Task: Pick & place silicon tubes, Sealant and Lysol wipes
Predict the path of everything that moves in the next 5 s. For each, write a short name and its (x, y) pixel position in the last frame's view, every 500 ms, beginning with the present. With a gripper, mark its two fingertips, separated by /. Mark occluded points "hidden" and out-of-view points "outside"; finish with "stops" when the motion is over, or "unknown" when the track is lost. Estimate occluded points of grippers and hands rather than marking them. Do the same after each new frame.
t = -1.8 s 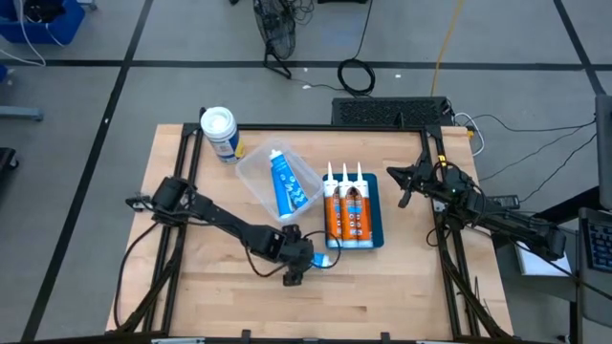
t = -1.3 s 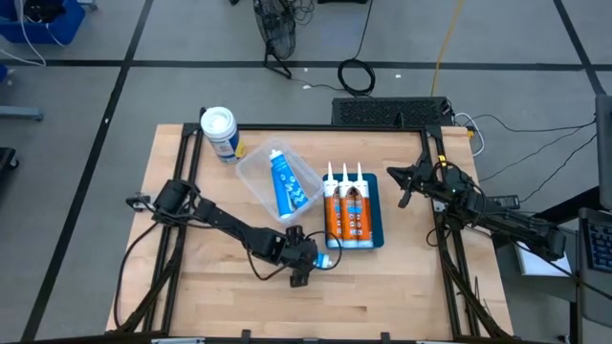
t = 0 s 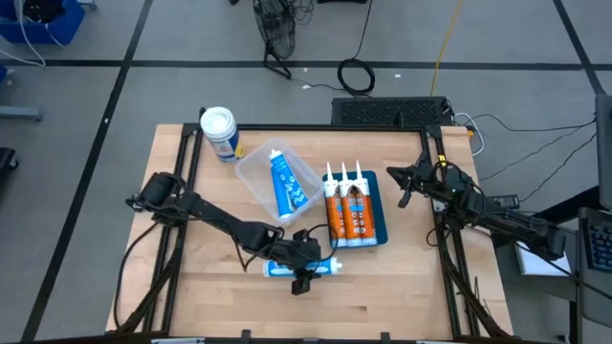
blue silicone tube with white cap: (302, 268) (295, 253) (289, 238) (282, 223) (279, 200) (277, 177) (274, 160) (272, 164) (270, 168) stops
robot's left gripper: (322, 261)/(322, 275) (320, 259)/(320, 273) (322, 253)/(323, 267) (303, 211)/(305, 227) (259, 137)/(273, 140) (259, 128)/(273, 128) (270, 142)/(285, 141) (271, 144)/(289, 144) (288, 159)/(301, 173) (271, 172)/(279, 186) (242, 177)/(245, 191)

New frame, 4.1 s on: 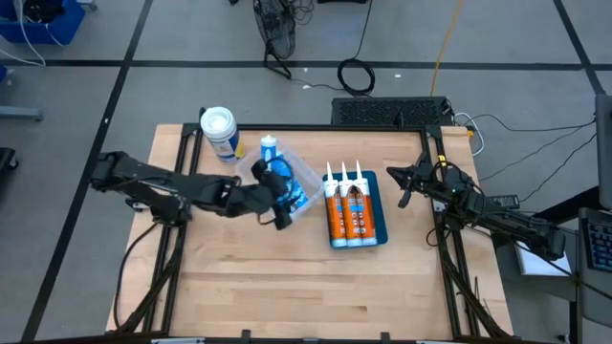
robot's left gripper: (293, 175)/(301, 192) (261, 174)/(267, 188) (240, 180)/(241, 194) (239, 186)/(239, 201) stops

